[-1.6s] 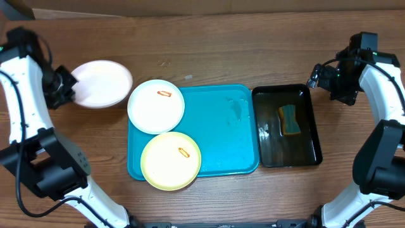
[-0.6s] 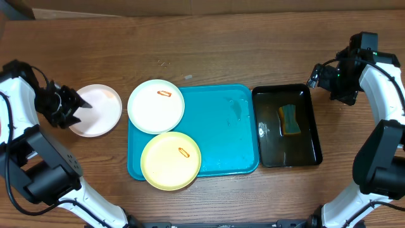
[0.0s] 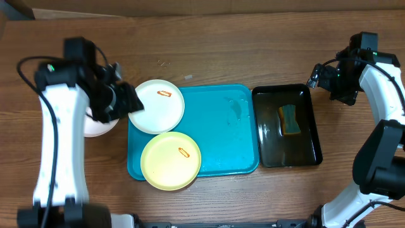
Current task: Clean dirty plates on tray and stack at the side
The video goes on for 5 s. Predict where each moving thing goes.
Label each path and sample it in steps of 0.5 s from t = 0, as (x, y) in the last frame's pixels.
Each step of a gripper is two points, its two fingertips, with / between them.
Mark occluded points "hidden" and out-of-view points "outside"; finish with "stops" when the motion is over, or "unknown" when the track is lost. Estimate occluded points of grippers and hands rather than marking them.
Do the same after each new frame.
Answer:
yellow plate: (171, 161) (172, 161) (173, 160) (178, 161) (185, 163) (194, 137) (214, 139) stops
robot's left gripper: (127, 116)/(144, 109) (136, 169)/(148, 163) (148, 183)/(152, 180) (150, 184)/(152, 182) (159, 178)/(159, 178) (169, 149)/(169, 149) (185, 148)/(186, 147) (172, 129)/(185, 126) (183, 140)/(192, 140) stops

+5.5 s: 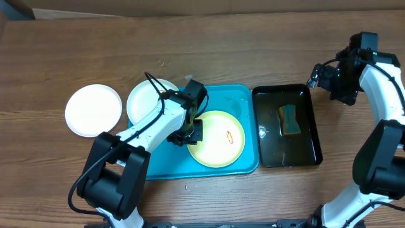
yellow plate: (216, 139) (217, 142) (214, 129) stops
robot's left gripper: (186, 142)/(191, 142) (188, 143)/(189, 143) (186, 135)/(189, 134) (184, 137)/(188, 136) (186, 138)/(192, 137) stops
robot's right gripper: (307, 85)/(334, 97) (307, 85)/(334, 97) (307, 85)/(334, 97) (307, 85)/(334, 97) (307, 85)/(334, 97) (300, 92)/(325, 105) (294, 116)/(314, 123) (283, 130)/(295, 131) (279, 125)/(300, 126) (287, 119)/(289, 119) (277, 122)/(298, 123)

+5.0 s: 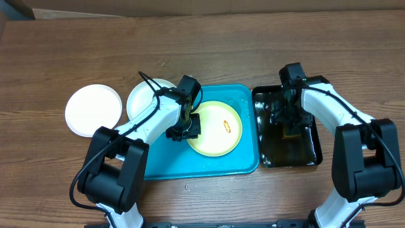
green and yellow sponge: (290, 124) (289, 122) (289, 118) (289, 119) (287, 120) (276, 121) (254, 123) (236, 125) (236, 128) (236, 131) (236, 132)
robot's right gripper: (277, 122)/(298, 123) (289, 127)/(289, 127) (289, 117)/(289, 117) (288, 117)/(288, 117) (287, 118)/(287, 118) (279, 120)/(279, 120) (249, 118)/(249, 118) (234, 121)/(234, 121) (236, 120)/(236, 120) (237, 130)/(237, 130) (236, 130)/(236, 130)

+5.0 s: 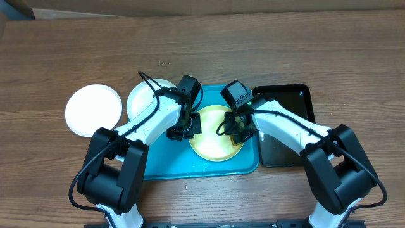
green and yellow sponge: (236, 132) (235, 132) (235, 133) (235, 124) (236, 115) (283, 114) (294, 126) (293, 129) stops
robot's right gripper: (236, 130)/(236, 130) (230, 130)/(237, 131) (235, 132)/(236, 132) (220, 130)/(220, 130) (221, 119)/(221, 119) (292, 112)/(292, 112) (292, 124)/(295, 125) (286, 123)/(305, 129) (282, 127)/(302, 132) (284, 115)/(303, 119) (292, 120)/(293, 121)

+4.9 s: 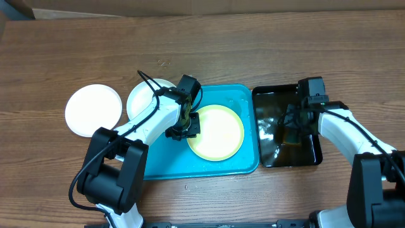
yellow plate: (215, 133) (215, 133) (215, 133) (216, 133) (213, 129) (211, 103) (239, 87) (272, 86) (285, 83) (282, 98) (239, 90)
robot's left gripper: (184, 136)/(191, 135) (184, 136)/(191, 135) (183, 136)/(193, 135) (188, 136)/(188, 136) (186, 135)/(186, 135) (178, 106)/(178, 106) (204, 76)/(205, 76) (244, 83)/(244, 83) (275, 77)/(275, 77) (268, 85)/(268, 85) (204, 81)/(204, 81)
robot's right gripper: (290, 120)/(296, 122) (283, 128)/(305, 133) (289, 141)/(299, 143) (311, 90)/(331, 97) (338, 98)/(366, 116) stops

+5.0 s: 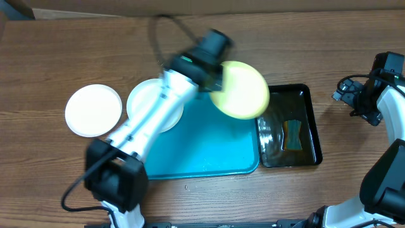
yellow plate: (239, 90) (109, 82) (87, 101) (92, 110) stops
white plate with sauce smear: (155, 106) (155, 106) (155, 106) (155, 106) (155, 106) (155, 106) (166, 113) (194, 120) (206, 123) stops
robot's left gripper: (204, 81)/(204, 81) (85, 99)/(85, 99) (66, 122)/(67, 120) (91, 121)/(98, 110) (124, 117)/(137, 110) (133, 126)/(139, 123) (139, 126)/(139, 126) (166, 127)/(167, 127) (177, 131)/(184, 130) (173, 128)/(177, 127) (165, 129)/(184, 126)

